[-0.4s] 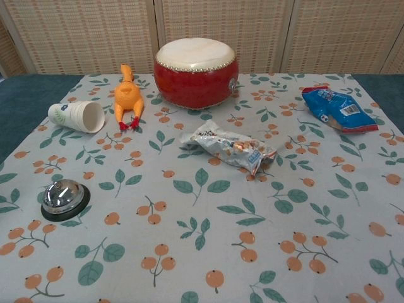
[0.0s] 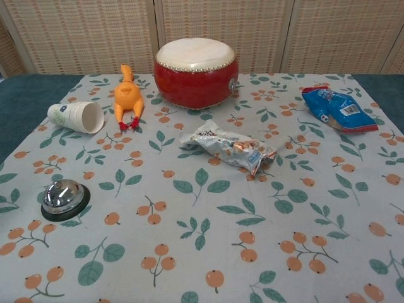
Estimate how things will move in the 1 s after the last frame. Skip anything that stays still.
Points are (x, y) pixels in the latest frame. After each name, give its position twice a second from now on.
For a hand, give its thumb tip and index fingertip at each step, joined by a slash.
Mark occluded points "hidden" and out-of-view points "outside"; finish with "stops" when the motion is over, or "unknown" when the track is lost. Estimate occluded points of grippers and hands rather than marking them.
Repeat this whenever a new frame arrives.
five-fingered robot hand: outside (26, 178)/(86, 148) (59, 205)/(110, 181)

